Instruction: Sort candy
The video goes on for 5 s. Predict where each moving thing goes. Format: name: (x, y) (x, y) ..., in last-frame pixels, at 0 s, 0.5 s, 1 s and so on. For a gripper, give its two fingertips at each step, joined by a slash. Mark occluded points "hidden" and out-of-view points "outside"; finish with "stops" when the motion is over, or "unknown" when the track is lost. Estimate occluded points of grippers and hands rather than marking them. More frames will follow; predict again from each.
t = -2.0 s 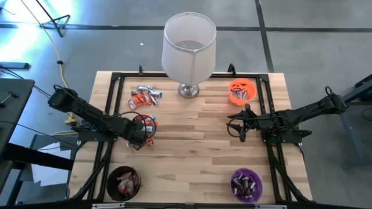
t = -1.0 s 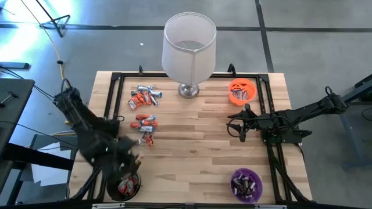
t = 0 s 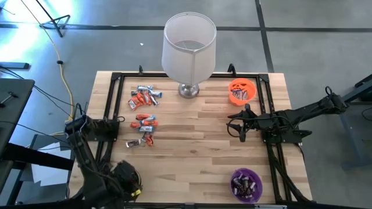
robot's left gripper: (128, 173)/(134, 178) (129, 139)/(134, 144) (129, 127)/(134, 131) (132, 120)/(136, 126) (133, 119)/(136, 124) (134, 120)/(138, 125) (137, 124)/(137, 125) (139, 126)/(139, 126) (136, 127)/(136, 127) (130, 153)/(130, 153) (124, 174)/(126, 174)

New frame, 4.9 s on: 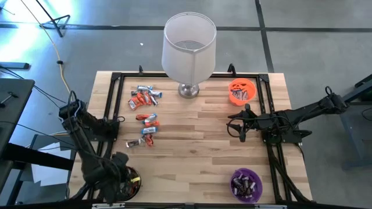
orange wrapped candy: (149, 140) (149, 140) (149, 140) hidden hidden hidden hidden hidden (150, 153) (135, 173) (130, 181)
robot's left gripper: (125, 173)/(126, 173) (127, 170)/(131, 173) (136, 152)/(140, 155) (147, 139)/(151, 141) (148, 140)/(154, 143) (148, 142)/(154, 144) (150, 144)/(152, 144) (153, 147)/(154, 147) (149, 155)/(150, 156) (133, 178)/(135, 179) (126, 183)/(131, 185)

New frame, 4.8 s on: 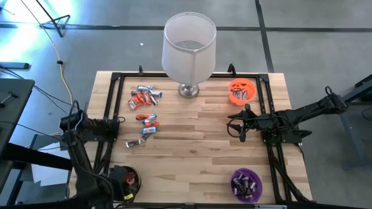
robot's left gripper: (127, 185)/(129, 186) (128, 177)/(134, 179) (135, 160)/(141, 164) (138, 135)/(144, 139) (140, 126)/(144, 130) (147, 117)/(150, 122) (146, 116)/(150, 121) (149, 118)/(152, 124) (149, 119)/(152, 125) (150, 121)/(154, 126) (152, 123)/(156, 128)

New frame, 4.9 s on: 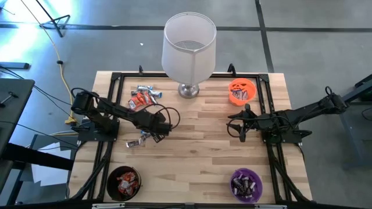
robot's left gripper: (152, 123)/(156, 128) (152, 123)/(156, 128) (153, 125)/(155, 127) (154, 123)/(155, 125) (152, 123)/(153, 125) (137, 146)/(138, 147) (122, 168)/(124, 169) (123, 161)/(129, 164) (127, 134)/(133, 138) (133, 118)/(138, 122) (136, 113)/(141, 118)

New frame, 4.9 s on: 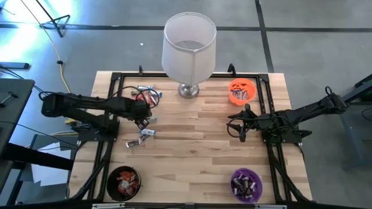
robot's left gripper: (137, 113)/(141, 118) (139, 112)/(143, 117) (141, 112)/(145, 117) (142, 112)/(146, 117) (139, 115)/(144, 119) (141, 117)/(142, 118) (144, 125)/(145, 126) stops

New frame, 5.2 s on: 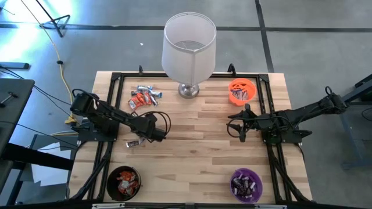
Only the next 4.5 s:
orange wrapped candy: hidden hidden hidden hidden hidden hidden hidden (120, 170) (123, 176) (121, 178)
robot's left gripper: (141, 123)/(144, 126) (144, 124)/(147, 128) (145, 124)/(147, 127) (146, 124)/(147, 125) (145, 122)/(146, 123) (141, 131)/(143, 132) (130, 158)/(131, 159) (119, 174)/(121, 174) (117, 176)/(122, 178) (123, 159)/(128, 162)

